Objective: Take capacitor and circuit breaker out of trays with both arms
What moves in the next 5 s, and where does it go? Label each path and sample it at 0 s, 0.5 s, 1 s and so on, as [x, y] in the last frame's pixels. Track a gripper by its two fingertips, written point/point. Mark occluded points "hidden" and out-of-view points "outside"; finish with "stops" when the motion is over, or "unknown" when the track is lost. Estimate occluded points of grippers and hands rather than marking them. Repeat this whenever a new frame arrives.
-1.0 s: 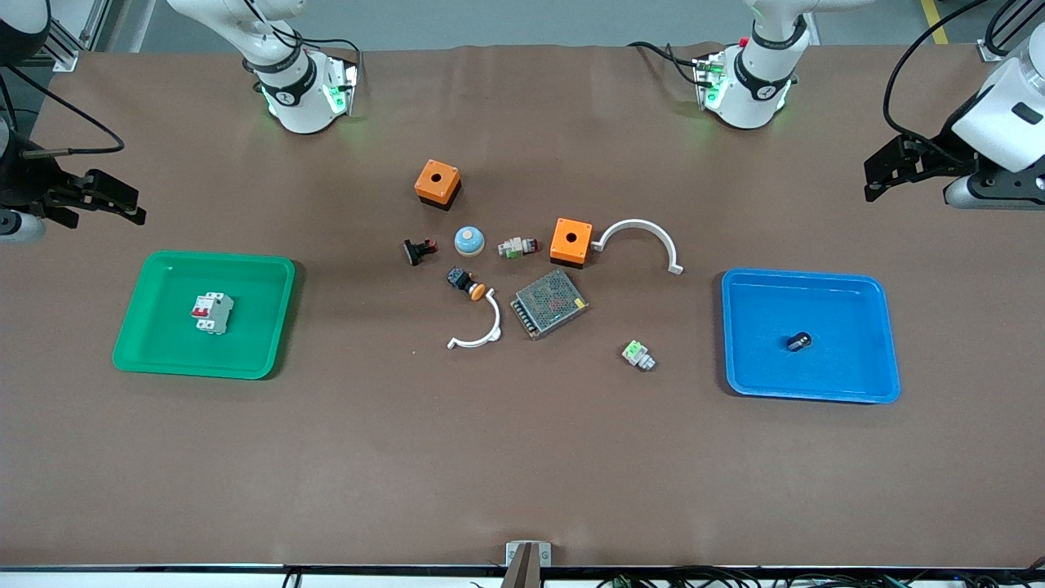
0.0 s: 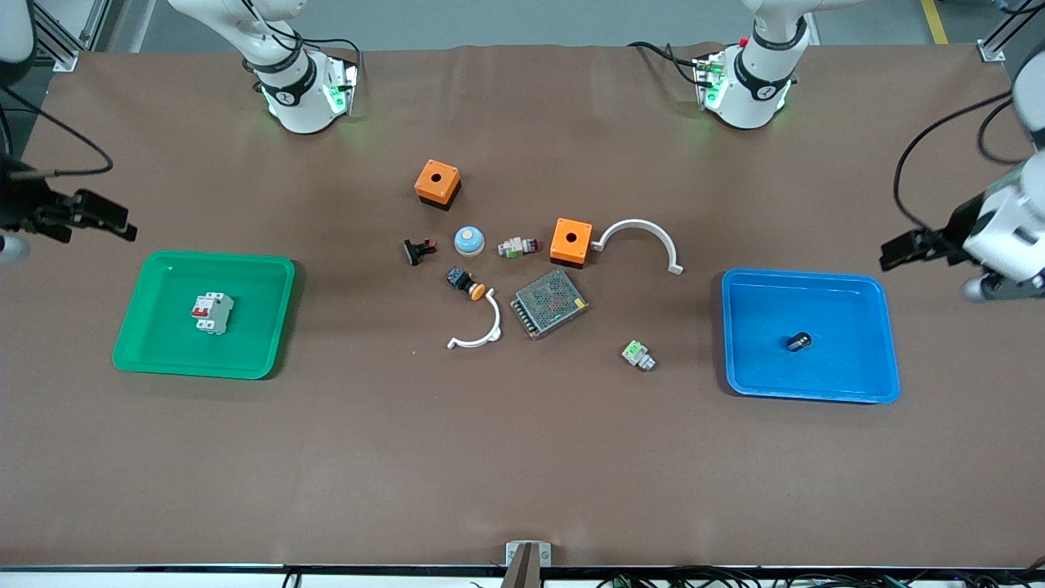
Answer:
white circuit breaker with red switch: [212, 312] [212, 312] [212, 312] [212, 312] [214, 311] [243, 310] [305, 313] [367, 316] [410, 318] stops
small black capacitor: [798, 341] [798, 341] [798, 341] [798, 341] [799, 341] [780, 335] [724, 317] [668, 300] [632, 287] stops
robot's left gripper: [884, 266]/[944, 261] [832, 321]/[880, 315] [799, 336]/[840, 331] [791, 346]/[823, 342] [791, 346]/[810, 343] [792, 352]/[807, 351] [715, 324]/[730, 321] [631, 292]/[645, 288] [630, 291]/[645, 285] [641, 321]/[681, 303] [752, 346]/[806, 324]
robot's right gripper: [73, 239]/[133, 237] [90, 305]/[140, 309] [146, 315]/[188, 321] [184, 311]/[222, 316] [207, 314]/[223, 315] [237, 314]/[255, 315] [362, 312]/[380, 312] [406, 315]/[423, 315] [397, 319]/[420, 321] [357, 338]/[401, 343] [226, 350]/[276, 353]

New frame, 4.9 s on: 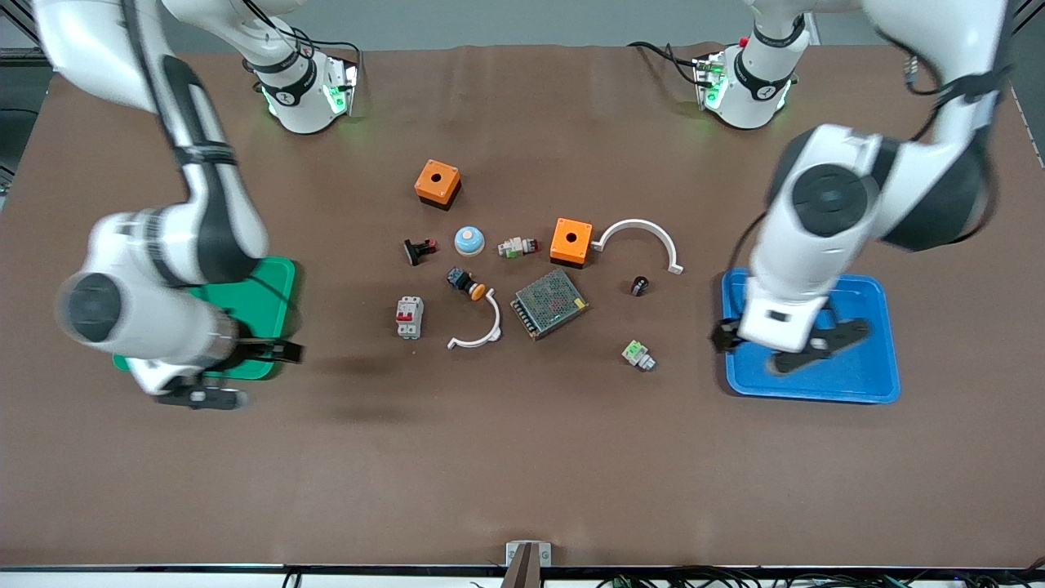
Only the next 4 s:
robot's left gripper: [730, 347]/[782, 324] [866, 302]/[935, 289] [911, 206]/[985, 200] [909, 186]/[983, 183] [888, 187]/[962, 186] stops
robot's right gripper: [248, 353]/[297, 357] [144, 327]/[199, 329] [102, 320]/[160, 324] [99, 299]/[159, 303] [103, 290]/[164, 292] [84, 263]/[147, 266] [79, 236]/[142, 239] [75, 221]/[137, 225] [83, 229]/[144, 231]

